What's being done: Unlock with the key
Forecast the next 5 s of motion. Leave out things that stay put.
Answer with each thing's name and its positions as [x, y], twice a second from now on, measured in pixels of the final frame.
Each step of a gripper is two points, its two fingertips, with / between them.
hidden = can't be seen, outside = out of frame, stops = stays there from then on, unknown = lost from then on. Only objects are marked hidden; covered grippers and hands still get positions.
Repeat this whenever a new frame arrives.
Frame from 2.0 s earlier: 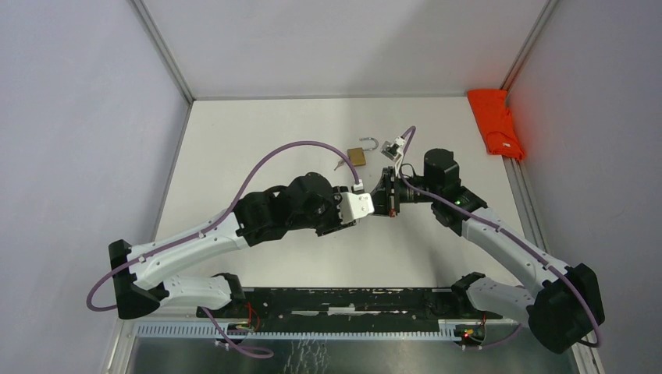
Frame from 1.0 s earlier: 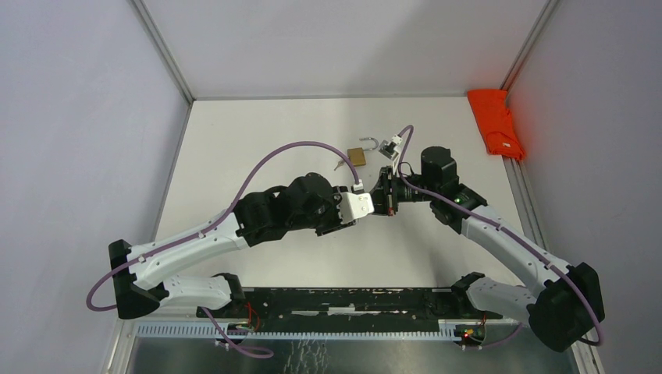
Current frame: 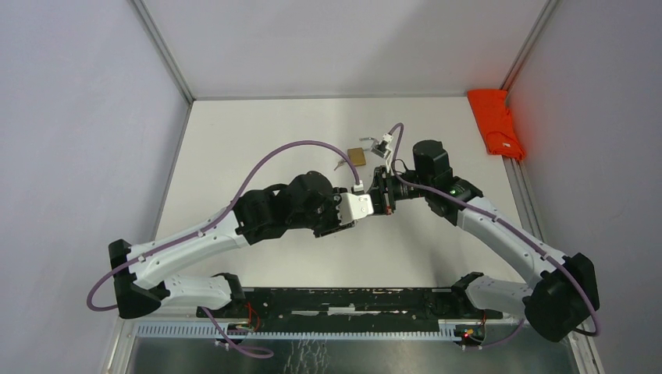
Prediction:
robot's left gripper: [342, 211]/[345, 223] [345, 210]/[348, 223] [346, 209]/[349, 222] [346, 208]/[349, 220] [345, 204]/[349, 216] [349, 197]/[354, 210] [351, 195]/[356, 207] stops
robot's right gripper: [351, 213]/[351, 213] [354, 214]/[354, 214] [355, 213]/[355, 213] [356, 213]/[356, 213] [355, 210]/[355, 210] [360, 203]/[360, 203] [361, 207]/[361, 207] [365, 200]/[365, 200] [368, 194]/[368, 194] [364, 193]/[364, 193] [364, 198]/[364, 198]

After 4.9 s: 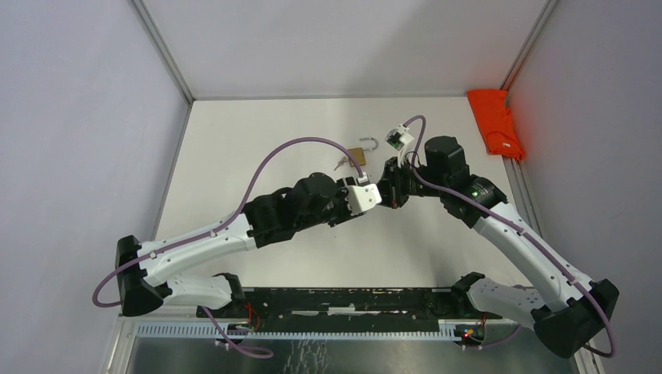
robot's left gripper: [352, 193]/[357, 205] [352, 193]/[356, 205] [350, 195]/[355, 207] [349, 195]/[354, 207] [346, 199]/[350, 211] [343, 201]/[348, 213] [341, 202]/[345, 214] [337, 206]/[341, 218] [340, 225]/[345, 236] [342, 233]/[347, 241] [355, 245]/[358, 252]
robot's right gripper: [364, 198]/[364, 198] [362, 196]/[362, 196] [361, 198]/[361, 198] [359, 198]/[359, 198] [355, 202]/[355, 202] [351, 204]/[351, 204] [348, 205]/[348, 205] [344, 209]/[344, 209] [348, 229]/[348, 229] [349, 234]/[349, 234] [355, 234]/[355, 234]

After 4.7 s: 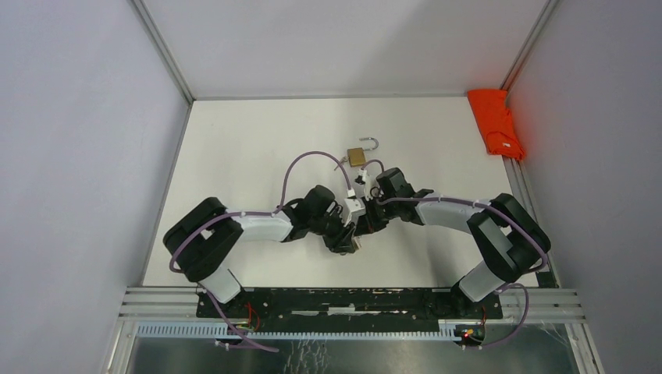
small brass padlock: [353, 246] [351, 234] [350, 223] [350, 220] [354, 222] [359, 224] stops
small silver key: hidden [370, 245] [371, 245] [370, 243] [367, 231] [371, 217] [373, 223] [371, 232] [371, 236] stops
robot's left gripper: [350, 240]/[354, 248] [359, 247]/[361, 254] [344, 212]/[350, 217] [349, 215]/[356, 221] [353, 215]/[362, 222] [351, 219]/[362, 227] [357, 222]/[367, 227] [356, 222]/[366, 227] [351, 224]/[361, 229] [352, 228]/[362, 232] [356, 230]/[366, 233]
robot's right gripper: [354, 234]/[354, 234] [359, 234]/[359, 234] [370, 239]/[370, 239] [367, 238]/[367, 238] [370, 229]/[370, 229] [371, 212]/[371, 212] [374, 221]/[374, 221] [368, 228]/[368, 228] [365, 220]/[365, 220] [369, 233]/[369, 233] [366, 232]/[366, 232]

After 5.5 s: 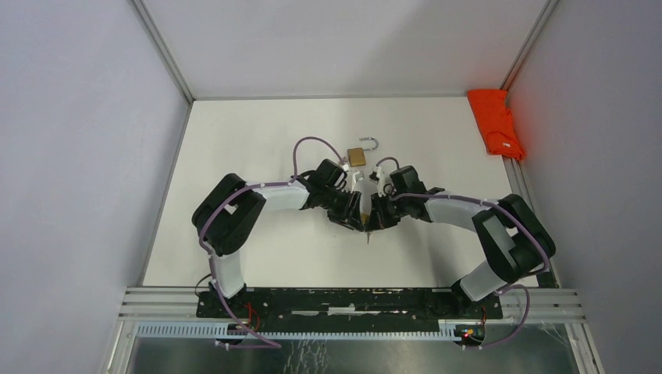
small silver key: [368, 236] [377, 229] [373, 223] [373, 229] [373, 229] [373, 231] [372, 232] [372, 225] [372, 221] [372, 226] [372, 226]
robot's left gripper: [354, 227]/[362, 229] [351, 214]/[362, 217] [354, 214]/[364, 217] [361, 218]/[370, 220] [362, 220]/[368, 221] [364, 218]/[364, 218] [367, 220]/[370, 220] [343, 211]/[355, 211] [351, 221]/[362, 220] [355, 221]/[364, 219] [356, 220]/[363, 219]
robot's right gripper: [367, 228]/[367, 228] [375, 222]/[375, 222] [371, 215]/[371, 215] [373, 222]/[373, 222] [373, 222]/[373, 222] [373, 225]/[373, 225] [371, 226]/[371, 226] [371, 221]/[371, 221] [370, 213]/[370, 213] [368, 221]/[368, 221] [367, 221]/[367, 221]

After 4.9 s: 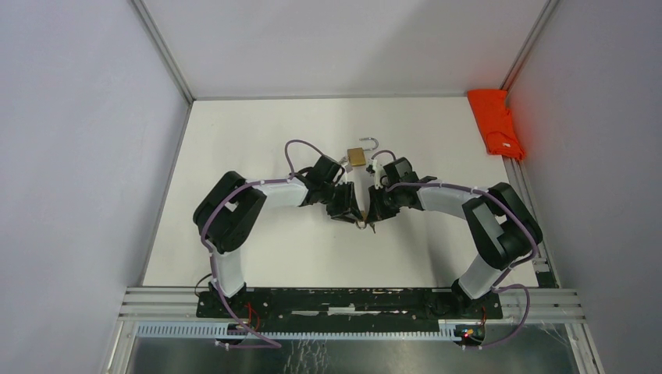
small brass padlock: [362, 219] [362, 216] [362, 212] [364, 211] [364, 211] hidden hidden hidden [358, 208] stops
small silver key: [372, 226] [372, 227] [370, 227] [375, 229] [379, 227] [387, 224] [398, 221] [401, 218] stops
robot's left gripper: [356, 221]/[363, 219] [368, 211]/[373, 210] [361, 209]/[370, 208] [359, 190]/[365, 191] [356, 203]/[368, 205] [362, 211]/[375, 218] [349, 203]/[365, 212] [348, 204]/[362, 213] [352, 198]/[365, 205] [343, 195]/[356, 201] [340, 190]/[353, 195]
robot's right gripper: [367, 221]/[367, 221] [366, 223]/[366, 223] [365, 223]/[365, 223] [374, 223]/[374, 223] [376, 222]/[376, 222] [397, 216]/[397, 216] [400, 215]/[400, 215] [400, 215]/[400, 215] [400, 208]/[400, 208] stops

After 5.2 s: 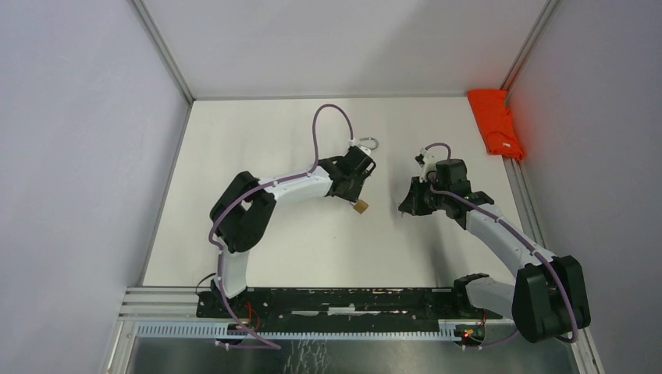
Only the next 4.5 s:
small brass padlock: [359, 206] [359, 207] [359, 207] [359, 207] hidden hidden hidden hidden hidden [367, 190]
small silver key: [401, 213] [401, 213] [401, 213] [403, 208] [413, 194] [418, 189] [420, 188] [420, 187] [418, 185] [404, 198]
robot's left gripper: [341, 191]/[353, 196] [340, 201]/[351, 205] [337, 202]/[350, 207] [340, 197]/[351, 207] [356, 196]/[366, 210] [358, 200]/[366, 215] [355, 203]/[363, 217] [358, 202]/[365, 214] [359, 204]/[364, 212] [366, 182]/[370, 190]
robot's right gripper: [400, 207]/[400, 207] [400, 207]/[400, 207] [400, 207]/[400, 207] [403, 202]/[403, 202] [414, 185]/[414, 185] [418, 183]/[418, 183] [420, 181]/[420, 181] [421, 180]/[421, 180] [420, 178]/[420, 178] [405, 192]/[405, 192]

